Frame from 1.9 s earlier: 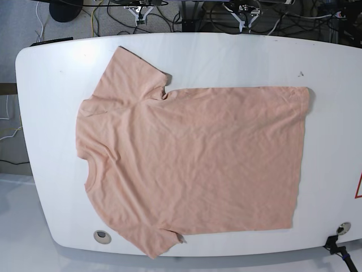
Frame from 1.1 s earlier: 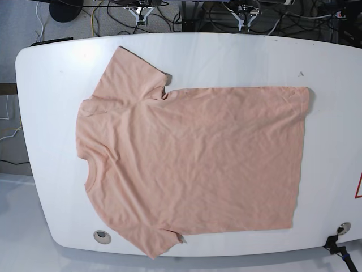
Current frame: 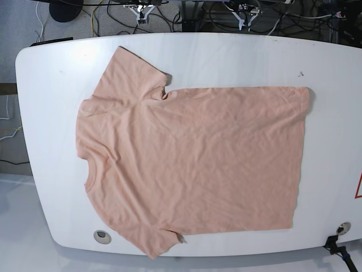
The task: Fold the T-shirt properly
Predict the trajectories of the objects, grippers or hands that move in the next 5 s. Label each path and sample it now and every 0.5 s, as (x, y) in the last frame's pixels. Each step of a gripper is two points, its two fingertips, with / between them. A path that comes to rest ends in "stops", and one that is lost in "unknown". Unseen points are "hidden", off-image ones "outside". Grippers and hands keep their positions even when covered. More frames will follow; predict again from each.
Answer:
robot's left gripper: (239, 10)/(239, 10) (241, 10)/(241, 10) outside outside outside outside (261, 16)/(260, 16) (272, 37)/(271, 36) (275, 50)/(273, 49) (276, 51)/(273, 50) (277, 54)/(274, 53)
robot's right gripper: (149, 3)/(148, 3) (148, 4)/(148, 4) outside outside outside outside (89, 29)/(88, 29) (75, 68)/(73, 68) (76, 86)/(64, 85) (86, 95)/(76, 92) (88, 94)/(80, 91)

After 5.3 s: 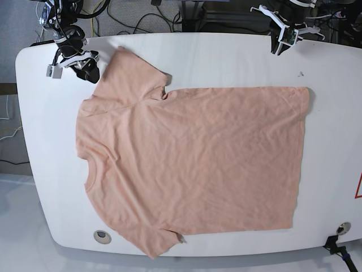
robot's left gripper: (277, 56)/(275, 55) (277, 58)/(274, 57) (277, 60)/(274, 59) (281, 74)/(271, 71) (358, 98)/(351, 100) outside/(361, 94) (356, 85)/(352, 89) (328, 93)/(322, 97) (321, 98)/(315, 101) (309, 101)/(303, 103) (304, 97)/(304, 97)
robot's right gripper: (93, 86)/(86, 83) (99, 85)/(91, 82) (106, 85)/(100, 81) (114, 82)/(111, 81) (115, 80)/(115, 80) (116, 79)/(116, 79) (118, 78)/(118, 78) (118, 79)/(117, 79) (118, 78)/(118, 78) (118, 78)/(118, 78) (120, 74)/(120, 74)

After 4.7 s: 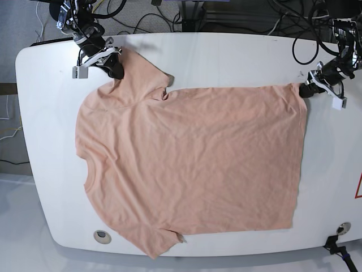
peach T-shirt: (185, 155) (181, 143) (168, 114) (159, 109) stops
robot's left gripper: (303, 98)/(303, 98) (306, 92)/(306, 92) (318, 70)/(318, 70) (313, 63)/(309, 63) (313, 64)/(309, 63) (311, 67)/(300, 63) (296, 50)/(285, 43) (286, 45)/(275, 37) (274, 45)/(263, 37) (269, 47)/(269, 47) (273, 62)/(273, 62)
robot's right gripper: (118, 78)/(118, 78) (117, 60)/(117, 60) (82, 36)/(81, 36) (76, 42)/(75, 42) (76, 41)/(76, 40) (76, 40)/(76, 40) (77, 41)/(76, 41) (77, 41)/(77, 41) (77, 41)/(77, 41) (77, 41)/(77, 41) (76, 48)/(76, 48)

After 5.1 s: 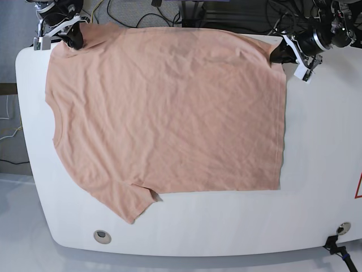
peach T-shirt: (160, 112) (160, 134) (162, 138) (163, 140) (163, 141) (163, 141) (163, 141) (163, 141) stops
robot's left gripper: (272, 66)/(272, 66) (275, 111)/(275, 111) (276, 119)/(276, 119) (278, 128)/(278, 128) (292, 132)/(283, 130) (287, 130)/(276, 122) (285, 117)/(274, 110) (285, 117)/(274, 109) (285, 117)/(274, 109) (296, 116)/(285, 110) (291, 116)/(276, 108)
robot's right gripper: (77, 51)/(76, 51) (63, 91)/(63, 91) (63, 122)/(63, 121) (68, 130)/(68, 130) (73, 128)/(50, 125) (57, 118)/(31, 120) (50, 104)/(26, 103) (51, 98)/(31, 93) (56, 96)/(39, 93) (50, 95)/(48, 95) (50, 95)/(49, 95)

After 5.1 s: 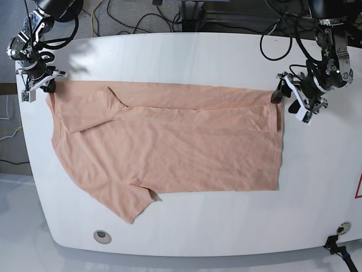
peach T-shirt: (161, 139) (160, 139) (162, 136) (168, 126) (176, 116) (184, 105) (186, 104) (189, 104) stops
robot's left gripper: (288, 114)/(273, 106) (279, 107)/(271, 103) (275, 98)/(274, 98) (280, 75)/(279, 74) (295, 69)/(294, 68) (303, 66)/(302, 66) (308, 71)/(305, 68) (317, 86)/(308, 78) (313, 134)/(301, 126) (312, 166)/(301, 162) (301, 162)/(291, 160)
robot's right gripper: (50, 95)/(49, 95) (50, 95)/(49, 95) (56, 90)/(55, 90) (62, 70)/(61, 70) (76, 51)/(75, 51) (76, 52)/(75, 52) (75, 54)/(73, 54) (78, 64)/(58, 67) (73, 114)/(51, 117) (87, 160)/(67, 162) (96, 162)/(79, 161)

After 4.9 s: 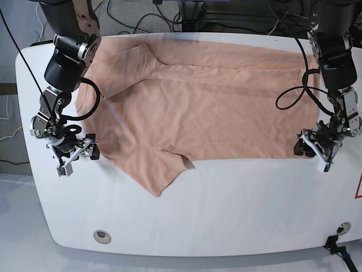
robot's left gripper: (306, 160)/(297, 159) (301, 166)/(292, 164) (304, 166)/(294, 164) (305, 165)/(295, 164) (308, 166)/(299, 165) (313, 156)/(303, 156) (316, 156)/(306, 156) (309, 155)/(300, 155) (308, 154)/(301, 154) (314, 161)/(303, 161) (321, 151)/(310, 152)
robot's right gripper: (95, 163)/(78, 162) (108, 160)/(91, 159) (115, 159)/(99, 158) (121, 153)/(104, 154) (115, 152)/(109, 153) (113, 152)/(112, 152) stops

